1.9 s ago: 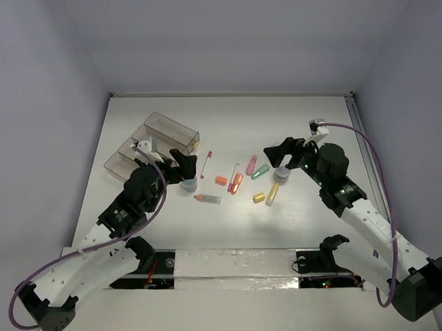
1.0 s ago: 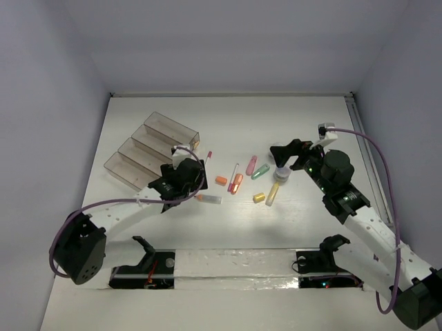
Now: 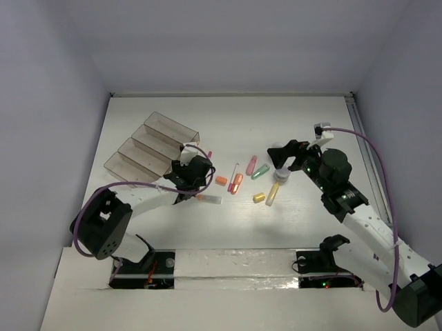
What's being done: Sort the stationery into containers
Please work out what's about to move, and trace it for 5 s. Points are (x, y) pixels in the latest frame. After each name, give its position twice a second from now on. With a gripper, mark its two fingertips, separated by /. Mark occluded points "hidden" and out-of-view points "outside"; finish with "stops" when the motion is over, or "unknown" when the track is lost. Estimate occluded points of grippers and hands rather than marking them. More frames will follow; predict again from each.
robot's left gripper: (183, 177)/(197, 176) (173, 122)/(188, 117) (151, 116)/(164, 112) (148, 112)/(161, 108) (150, 117)/(162, 114) (147, 118)/(166, 112) (235, 107)/(255, 109) (264, 138)/(286, 144) (272, 146)/(293, 153) (272, 151)/(284, 156) (271, 131)/(284, 135)
robot's right gripper: (269, 148)/(288, 146) (267, 149)/(286, 147) (267, 150)/(285, 148) (265, 151)/(283, 148) (265, 151)/(283, 148) (265, 151)/(283, 148) (284, 143)/(303, 143) (299, 142)/(319, 143) (296, 142)/(316, 143) (295, 143)/(314, 144) (293, 143)/(312, 144)

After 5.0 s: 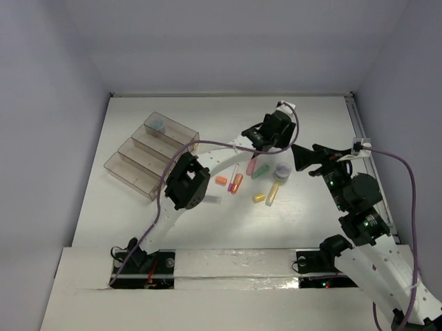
robot's left gripper: (272, 135)/(284, 140) (173, 111)/(187, 107) (170, 129)/(183, 125) (168, 130)/(180, 125) (162, 132)/(183, 124) (202, 125)/(225, 123) (265, 161)/(287, 170) (277, 164)/(298, 176) (279, 168)/(290, 175) (267, 140)/(280, 144) (183, 125)/(197, 122)
robot's right gripper: (293, 143)/(313, 144) (279, 148)/(299, 147) (277, 149)/(296, 148) (277, 149)/(296, 149) (276, 149)/(296, 149) (279, 148)/(299, 148) (305, 142)/(324, 146) (304, 143)/(324, 147) (302, 144)/(322, 147) (302, 144)/(322, 147) (295, 145)/(315, 147)

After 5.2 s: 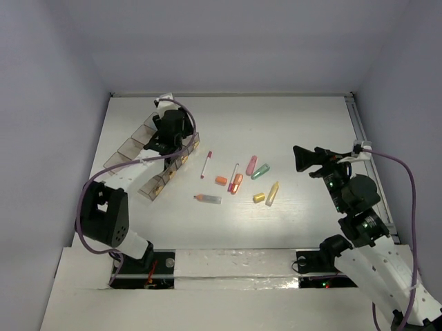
robot's left gripper: (173, 128)/(187, 124) (179, 136)/(192, 133) (179, 133)/(191, 130) (183, 132)/(194, 127) (178, 136)/(190, 131) (173, 135)/(190, 129) (181, 127)/(202, 122) (244, 159)/(262, 164) (249, 160)/(262, 164) (251, 163)/(258, 165) (236, 143)/(241, 144)

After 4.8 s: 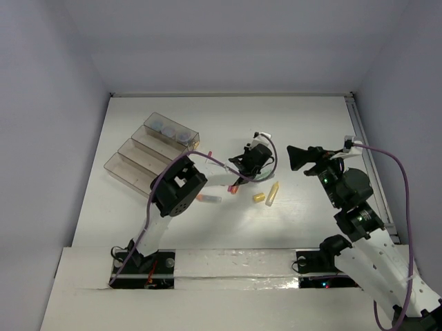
robot's left gripper: (250, 160)/(255, 162) (173, 119)/(178, 117) (156, 144)/(160, 141) (157, 141)/(161, 138) (154, 143)/(168, 134) (237, 155)/(250, 160) (262, 167)/(273, 176) (257, 171)/(268, 179) (258, 169)/(262, 172) (232, 143)/(237, 144) (164, 138)/(169, 135)
robot's right gripper: (288, 145)/(308, 147) (287, 146)/(306, 146) (284, 147)/(303, 147) (281, 148)/(300, 148) (280, 148)/(299, 148) (284, 146)/(303, 147) (285, 146)/(305, 147) (285, 146)/(304, 147) (284, 146)/(304, 147) (282, 147)/(301, 148) (279, 148)/(298, 148)

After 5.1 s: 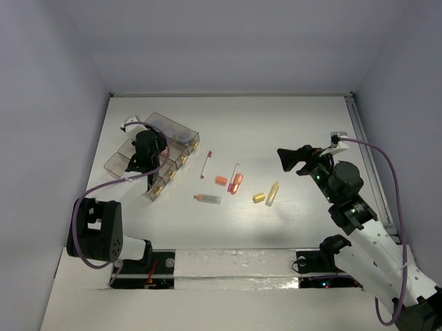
robot's left gripper: (157, 137)/(161, 134) (146, 144)/(154, 137) (171, 137)/(184, 131) (236, 168)/(244, 169) (238, 175)/(246, 177) (235, 177)/(243, 179) (239, 179)/(243, 180) (239, 165)/(242, 165) (168, 133)/(171, 132) (161, 140)/(163, 138) (156, 144)/(165, 138)

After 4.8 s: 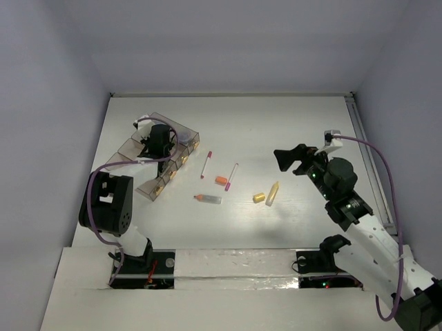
white marker with magenta cap: (231, 177) (231, 177) (231, 177) (231, 177) (233, 177) (241, 180) (205, 163) (171, 157) (150, 162) (143, 170) (146, 176)
robot's left gripper: (160, 142)/(163, 140) (155, 145)/(168, 136) (150, 128)/(167, 123) (148, 155)/(168, 157) (153, 159)/(173, 163) (146, 159)/(172, 162) (113, 144)/(141, 140) (74, 136)/(99, 130) (77, 133)/(104, 125) stops
robot's right gripper: (276, 150)/(294, 150) (266, 154)/(283, 154) (240, 162)/(255, 160) (234, 171)/(249, 170) (233, 170)/(241, 169) (238, 172)/(240, 171) (215, 147)/(217, 147) (162, 149)/(163, 149) (143, 144)/(144, 144) (133, 162)/(134, 161) (129, 165)/(136, 160)

